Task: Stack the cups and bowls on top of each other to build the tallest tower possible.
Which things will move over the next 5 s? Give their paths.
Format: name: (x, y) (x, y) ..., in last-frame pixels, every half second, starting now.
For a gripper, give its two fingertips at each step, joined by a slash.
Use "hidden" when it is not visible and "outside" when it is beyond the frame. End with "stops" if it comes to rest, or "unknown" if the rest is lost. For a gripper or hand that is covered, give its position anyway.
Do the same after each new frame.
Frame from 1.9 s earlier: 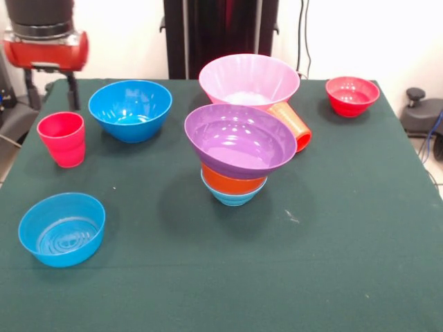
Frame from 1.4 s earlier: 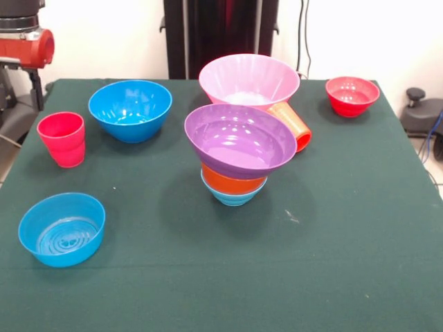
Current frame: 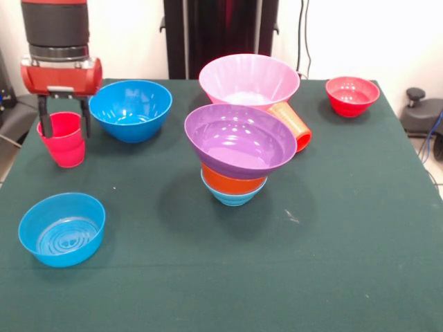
hot pink cup: (63, 139) (63, 139) (63, 139) (63, 139) (62, 139) (64, 138) (74, 134) (75, 135) (72, 137) (63, 141) (44, 144)
gripper: (84, 137)/(57, 136) (106, 145)/(80, 145) (100, 138)/(75, 137) (87, 125)/(62, 121) (83, 123)/(59, 119) (85, 132)/(62, 127) (110, 144)/(88, 141) (112, 146)/(91, 143) (107, 151)/(86, 148) (89, 157)/(67, 153) (58, 148)/(36, 142)

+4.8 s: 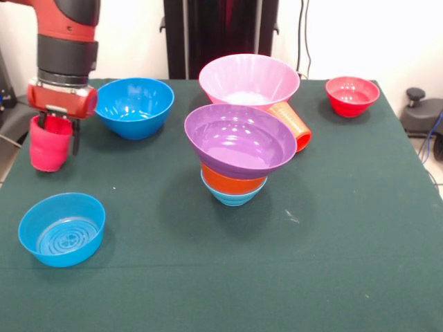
hot pink cup: (51, 142) (36, 146) (37, 147) (45, 144) (51, 141) (45, 144) (56, 140) (67, 129) (71, 116) (83, 102) (111, 74)
gripper: (71, 152)/(48, 147) (52, 146)/(29, 140) (54, 147)/(31, 141) (68, 157)/(48, 152) (71, 158)/(68, 157) (65, 155)/(65, 155) (76, 154)/(76, 154) (92, 138)/(92, 138) (93, 127)/(93, 127) (106, 116)/(106, 116) (135, 89)/(135, 89)

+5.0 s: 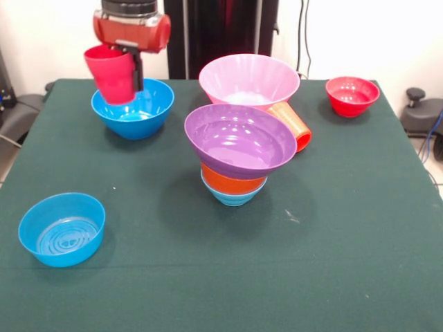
hot pink cup: (111, 74) (131, 61) (147, 59) (161, 59) (176, 63) (194, 70) (212, 79) (223, 89) (214, 97) (205, 96) (203, 94)
purple bowl: (240, 140) (240, 140) (240, 140) (240, 140) (240, 140) (240, 140) (238, 140) (234, 140) (232, 130) (236, 119) (230, 131)
small orange bowl: (234, 172) (234, 172) (234, 172) (234, 172) (234, 172) (234, 172) (234, 171) (234, 169) (234, 159) (239, 147) (236, 140)
small light blue bowl: (234, 185) (234, 185) (234, 185) (234, 185) (234, 185) (234, 185) (234, 185) (234, 183) (235, 177) (239, 169) (238, 161)
orange cup: (288, 127) (288, 127) (288, 127) (288, 127) (288, 127) (288, 127) (288, 127) (288, 127) (288, 127) (288, 127) (305, 122)
gripper: (138, 86)/(138, 86) (154, 77)/(154, 77) (169, 75)/(169, 75) (184, 78)/(184, 78) (194, 80)/(194, 80) (216, 88)/(216, 88) (236, 97)/(236, 97) (238, 110)/(238, 110) (230, 115)/(230, 115) (220, 114)/(220, 114) (220, 113)/(220, 113)

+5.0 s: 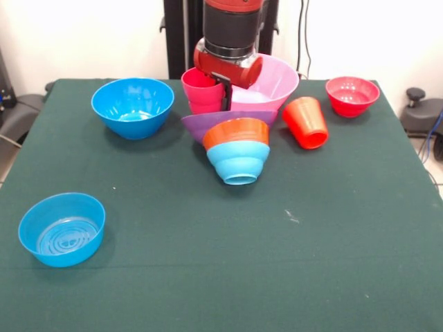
hot pink cup: (203, 94) (198, 93) (193, 100) (188, 116) (175, 130) (163, 133) (148, 127) (132, 114) (132, 105) (136, 102) (157, 110)
small orange bowl: (236, 140) (234, 143) (237, 145) (237, 146) (237, 147) (237, 147) (237, 147) stops
small light blue bowl: (238, 161) (236, 166) (238, 167) (237, 168) (238, 169) (237, 169) (237, 169) (237, 169) (237, 169) (237, 171) (236, 173)
orange cup: (305, 122) (323, 121) (323, 121) (312, 122) (292, 125) stops
gripper: (220, 113)/(220, 113) (216, 112)/(216, 112) (210, 120)/(210, 120) (203, 139)/(203, 139) (189, 150)/(189, 150) (178, 152)/(178, 152) (167, 147)/(167, 147) (147, 132)/(147, 132) (150, 123)/(150, 123) (154, 122)/(154, 122) (172, 129)/(172, 129)

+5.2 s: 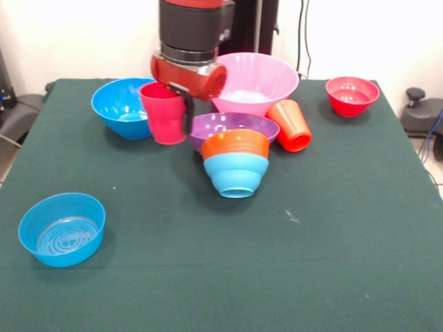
hot pink cup: (164, 113) (188, 127) (177, 145) (175, 162) (178, 187) (183, 214) (186, 222) (184, 222) (182, 220) stops
gripper: (179, 131)/(179, 131) (207, 146)/(207, 146) (194, 165)/(194, 165) (192, 181)/(192, 181) (192, 208)/(192, 208) (197, 239)/(197, 239) (201, 245)/(201, 245) (198, 247)/(198, 247) (196, 240)/(196, 240) (192, 232)/(172, 216) (180, 223)/(161, 207)

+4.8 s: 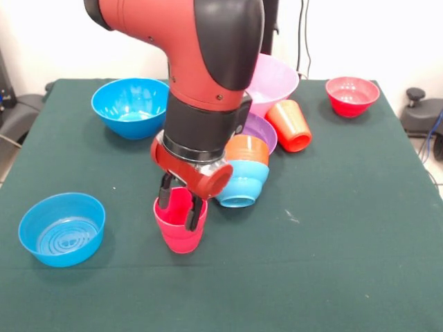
gripper: (187, 228)/(167, 212) (178, 219)/(159, 203) (183, 198)/(165, 182) (161, 187)/(143, 172) (113, 190)/(98, 176) (84, 191)/(70, 178) (110, 199)/(93, 188) (132, 208)/(112, 197) (150, 223)/(125, 216) (143, 225)/(118, 218) (98, 208)/(73, 199)

